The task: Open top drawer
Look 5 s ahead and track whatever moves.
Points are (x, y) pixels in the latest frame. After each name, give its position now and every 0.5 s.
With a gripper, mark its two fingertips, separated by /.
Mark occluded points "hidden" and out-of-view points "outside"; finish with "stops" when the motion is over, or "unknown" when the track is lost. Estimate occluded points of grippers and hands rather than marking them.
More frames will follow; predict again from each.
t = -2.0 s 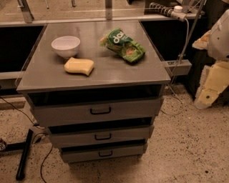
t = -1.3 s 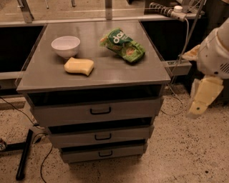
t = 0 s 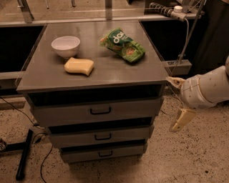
gray drawer with black handle: (97, 104) (97, 104) (97, 104) (97, 104) (97, 104) (97, 104) (97, 104) (97, 106) (97, 114) stops
robot gripper: (166, 79)/(172, 130) (158, 83)/(163, 131) (153, 88)/(157, 132) (144, 88)/(149, 131) (137, 89)/(143, 130) (133, 91)/(139, 128) (133, 93)/(137, 126) (133, 99)/(136, 120) (137, 113)/(138, 123) stops

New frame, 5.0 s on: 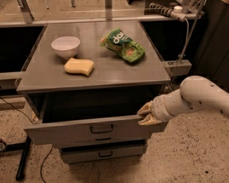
gray drawer with black handle: (97, 113) (97, 113) (97, 113) (97, 113) (97, 115) (97, 118) (97, 124) (97, 121) stops
robot gripper: (137, 113)/(138, 123) (136, 110)/(139, 125) (136, 103)/(143, 135) (136, 102)/(145, 141) (136, 111)/(141, 134) (139, 122)/(141, 133) (145, 136)/(146, 142) (144, 135)/(146, 141) (144, 135)/(146, 140) (143, 122)/(153, 158) (139, 114)/(152, 164)

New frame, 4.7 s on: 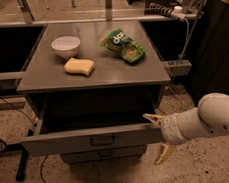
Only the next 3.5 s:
gray drawer with black handle: (97, 120) (97, 120) (97, 120) (97, 120) (97, 121) (97, 125) stops
robot gripper: (143, 115)/(156, 164) (137, 113)/(151, 164) (135, 115)/(147, 160) (135, 120)/(143, 154) (136, 126)/(139, 143) (143, 140)/(144, 148) (145, 144)/(146, 149) (145, 145)/(147, 150)

